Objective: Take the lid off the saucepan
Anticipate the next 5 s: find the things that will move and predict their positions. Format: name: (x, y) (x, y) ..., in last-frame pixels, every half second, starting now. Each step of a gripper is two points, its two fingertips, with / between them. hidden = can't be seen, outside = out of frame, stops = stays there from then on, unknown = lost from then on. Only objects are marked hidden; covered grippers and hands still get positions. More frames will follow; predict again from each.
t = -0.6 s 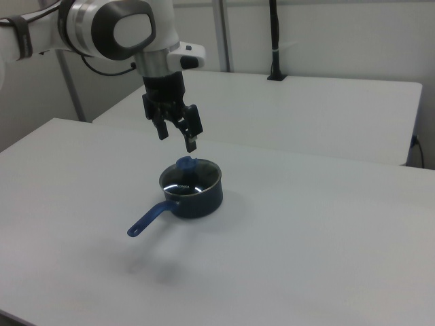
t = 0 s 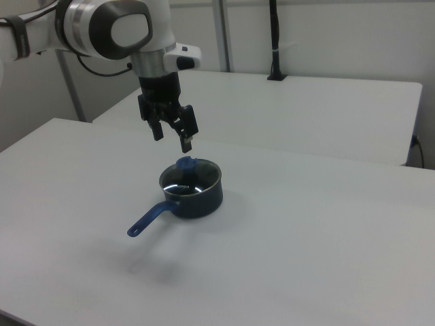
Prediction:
glass lid with blue knob: (190, 176) (190, 176) (190, 176) (190, 176) (190, 176) (190, 175) (190, 175) (190, 169) (178, 161) (139, 181) (100, 201)
gripper: (188, 151)/(162, 140) (185, 151)/(159, 141) (184, 155)/(158, 146) (200, 165)/(177, 157) (201, 165)/(179, 157) (196, 170)/(175, 162) (195, 170)/(179, 165) (196, 165)/(180, 159) (188, 146)/(171, 141) (136, 157)/(119, 153) (101, 190)/(83, 188)

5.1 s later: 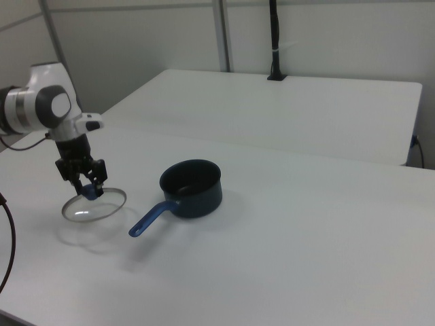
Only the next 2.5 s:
glass lid with blue knob: (94, 204) (95, 210) (95, 216) (96, 221) stops
gripper: (100, 194)/(83, 193) (97, 205)/(80, 203) (100, 212)/(83, 210) (100, 212)/(83, 211) (105, 217)/(81, 216) (118, 173)/(94, 169)

